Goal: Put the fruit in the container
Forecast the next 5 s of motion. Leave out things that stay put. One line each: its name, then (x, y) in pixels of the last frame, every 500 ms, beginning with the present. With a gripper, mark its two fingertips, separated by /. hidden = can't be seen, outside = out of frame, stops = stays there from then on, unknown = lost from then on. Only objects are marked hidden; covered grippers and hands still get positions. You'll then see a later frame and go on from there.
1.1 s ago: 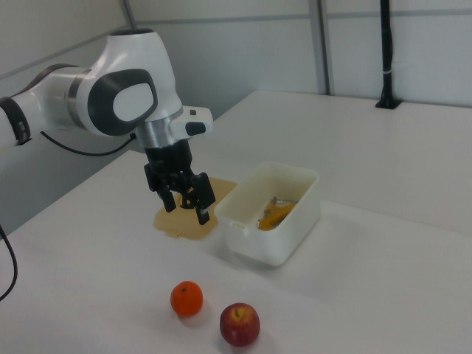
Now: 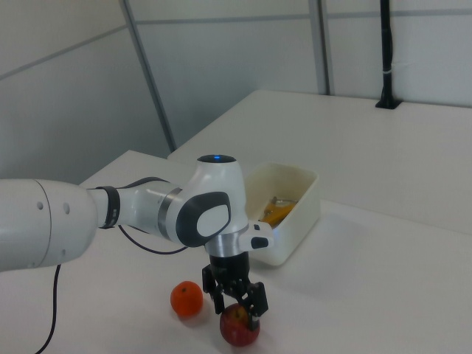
red apple: (240, 325) (244, 271) (248, 217) (255, 195) (265, 214) (273, 229) stops
orange: (187, 299) (187, 299) (187, 299) (187, 299) (187, 299) (187, 299) (187, 299) (188, 292) (198, 260) (226, 222) (242, 205)
gripper: (254, 327)/(223, 313) (255, 317)/(228, 305) (257, 214)/(229, 211) (266, 194)/(241, 190) (246, 217)/(220, 209) (203, 260)/(174, 253) (198, 291)/(169, 285) (198, 299)/(174, 296) (206, 255)/(183, 252) (239, 203)/(217, 199) (254, 206)/(231, 200)

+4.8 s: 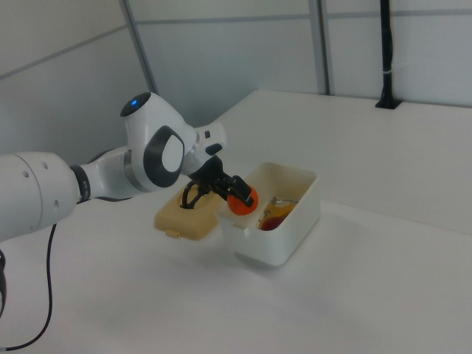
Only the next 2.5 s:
orange: (242, 200) (243, 211) (244, 223) (245, 228) stops
gripper: (251, 203)/(231, 198) (252, 213)/(229, 204) (209, 225)/(185, 214) (204, 227)/(174, 212) (208, 219)/(178, 203) (221, 213)/(191, 196)

